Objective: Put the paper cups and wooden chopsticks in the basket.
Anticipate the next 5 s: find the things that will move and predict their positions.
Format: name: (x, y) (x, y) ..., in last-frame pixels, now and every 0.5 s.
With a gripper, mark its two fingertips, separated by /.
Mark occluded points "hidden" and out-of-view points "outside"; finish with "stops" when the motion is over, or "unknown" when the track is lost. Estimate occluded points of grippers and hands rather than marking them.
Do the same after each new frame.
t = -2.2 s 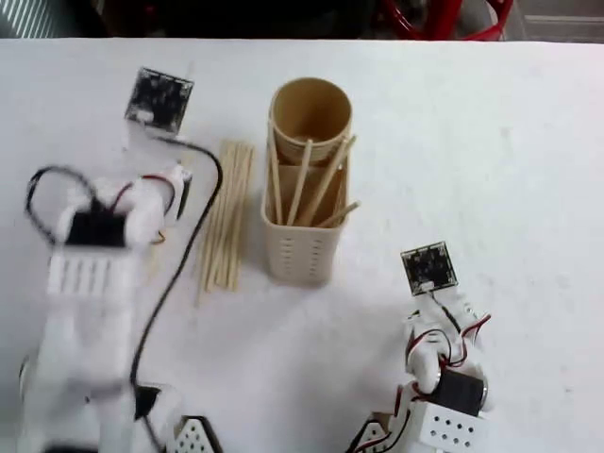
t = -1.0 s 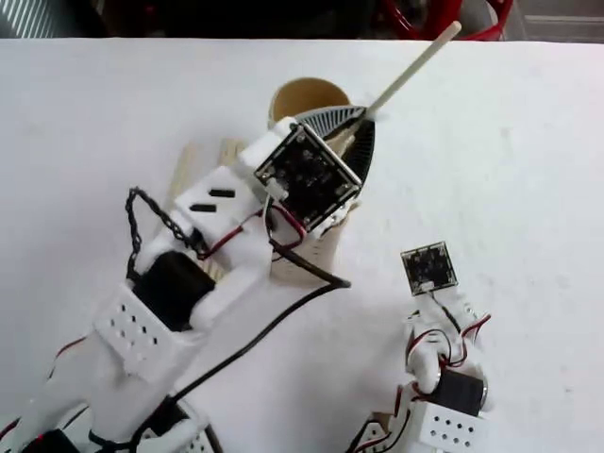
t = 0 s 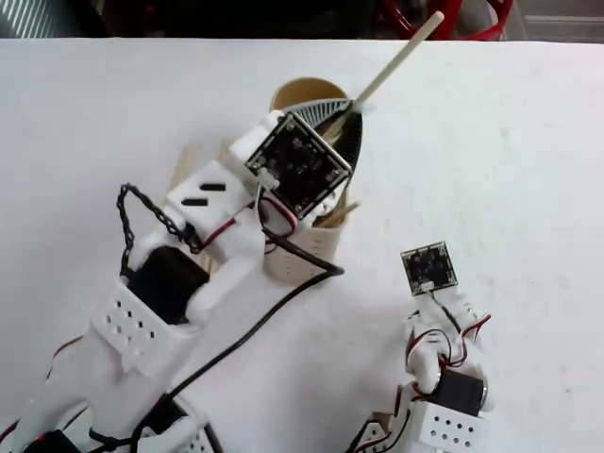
wooden chopstick: (350, 111) hidden (317, 184) stops
wooden chopstick: (171, 214) (171, 214) (171, 214) (171, 214) (171, 214) (171, 214) (171, 214) (172, 214) (181, 188) (212, 174) (255, 179)
left gripper: (354, 102)/(361, 109) (350, 104)/(367, 117) (121, 138)/(142, 143) (161, 165)/(181, 170) (173, 196)/(192, 200) (159, 205)/(178, 210) (163, 209)/(182, 213) (168, 208)/(179, 211) (179, 185)/(184, 187) (211, 156)/(218, 160) (256, 136)/(265, 143)

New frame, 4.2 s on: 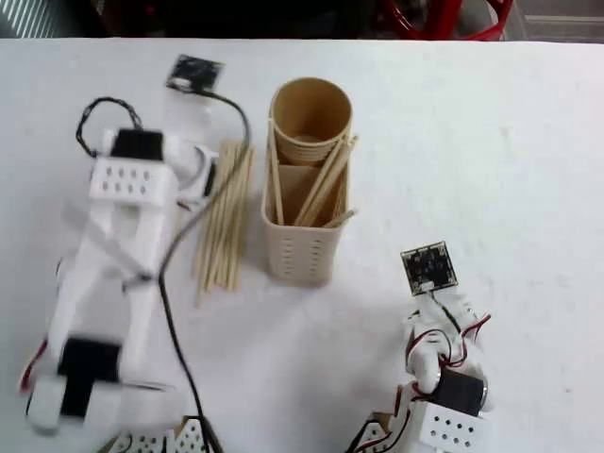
wooden chopstick: (187, 172) (229, 176) (272, 181) (314, 185) stops
wooden chopstick: hidden hidden hidden (164, 215) (164, 215) (164, 215) (164, 215) (164, 215) (165, 214) (178, 185) (204, 126)
left gripper: (184, 169)/(190, 171) (229, 148)/(237, 154) (273, 127)/(283, 136) (318, 107)/(330, 119) (264, 137)/(277, 147) (209, 168)/(225, 174) (155, 198)/(172, 202) (157, 202)/(174, 205) (161, 201)/(173, 204) (177, 173)/(183, 175) (203, 114)/(211, 117)

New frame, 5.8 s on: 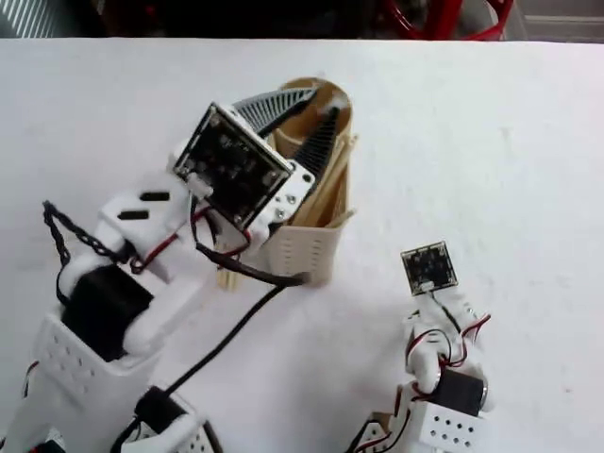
wooden chopstick: hidden (109, 218) (109, 218) (109, 218) (109, 218) hidden hidden (293, 141) (344, 166) (335, 211) (337, 210)
left gripper: (318, 89)/(338, 106) (129, 146)/(152, 152) (81, 177)/(99, 184) (117, 193)/(131, 208) (118, 205)/(129, 219) (138, 193)/(143, 198) (201, 118)/(208, 124) (330, 94)/(340, 102) (367, 102)/(377, 112) (276, 117)/(293, 127) (145, 179)/(165, 180)

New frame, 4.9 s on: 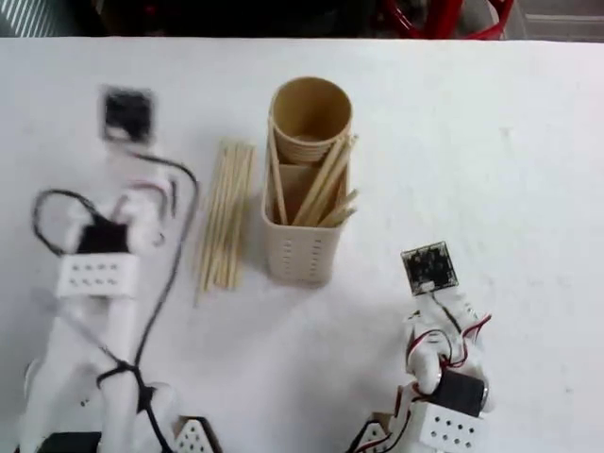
wooden chopstick: (211, 226) (211, 226) (211, 226) (211, 226) (209, 226) (206, 226) (206, 225) (206, 224) (205, 222) (200, 212) (194, 165)
wooden chopstick: (217, 216) (217, 216) (217, 216) (217, 216) (214, 216) (210, 216) (210, 216) (210, 216) (208, 216) (203, 205) (197, 159)
wooden chopstick: (210, 209) (210, 209) (210, 209) (210, 209) (208, 209) (204, 209) (203, 209) (201, 209) (199, 208) stops
left gripper: (140, 172)/(160, 173) (167, 207)/(185, 210) (191, 210)/(205, 214) (203, 214)/(216, 217) (203, 214)/(216, 218) (198, 213)/(211, 217) (199, 214)/(214, 218) (201, 215)/(216, 219) (199, 214)/(214, 217) (199, 206)/(205, 208) (192, 161)/(199, 163)

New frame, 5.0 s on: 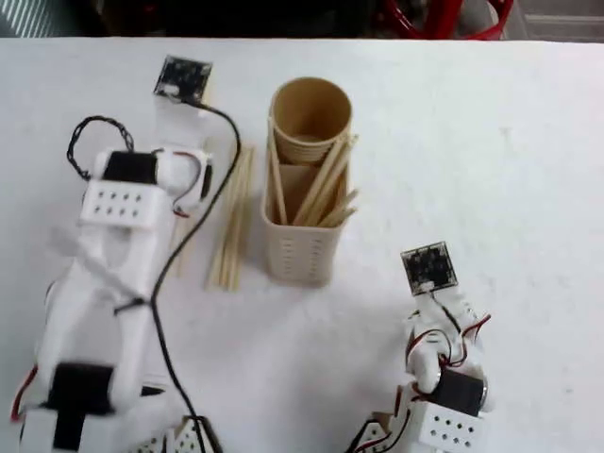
wooden chopstick: (194, 165) (272, 83) (347, 96) (366, 109) (338, 204) (336, 201) stops
wooden chopstick: (197, 159) (277, 76) (353, 88) (373, 100) (335, 203) (332, 201) stops
left gripper: (192, 161)/(199, 163) (275, 67)/(285, 73) (354, 71)/(365, 78) (361, 106)/(368, 113) (357, 106)/(373, 123) (262, 143)/(280, 153) (168, 181)/(188, 183) (181, 198)/(199, 200) (179, 193)/(193, 196) (173, 183)/(183, 186) (186, 161)/(193, 163)

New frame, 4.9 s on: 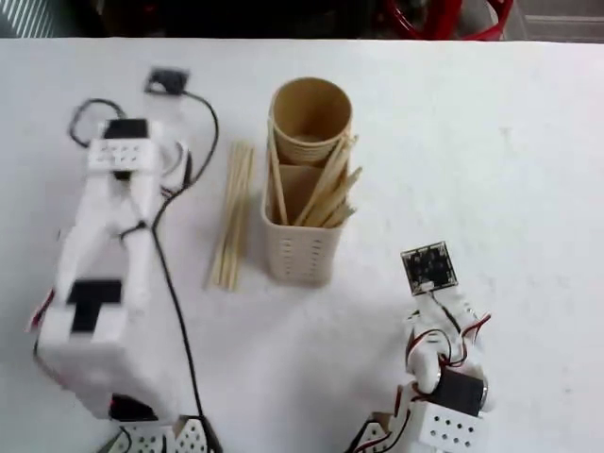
wooden chopstick: (334, 213) (334, 213) (334, 213) (334, 211) (331, 203) (328, 198) stops
wooden chopstick: hidden (294, 83) (334, 102) hidden (275, 177) stops
wooden chopstick: (224, 216) (224, 216) (224, 216) hidden (224, 216) (224, 216) (223, 216) (220, 214) (210, 213) (204, 213) (203, 213)
wooden chopstick: (227, 213) (227, 213) (227, 213) hidden (227, 213) (227, 213) (227, 213) (224, 213) (214, 213) (208, 213) (207, 213)
left gripper: (169, 176)/(175, 177) (257, 102)/(266, 107) (332, 94)/(342, 101) (344, 100)/(355, 111) (214, 109)/(234, 114) (180, 163)/(198, 165) (215, 203)/(228, 207) (218, 213)/(232, 217) (208, 212)/(222, 215) (201, 207)/(214, 210) (197, 197)/(210, 201)

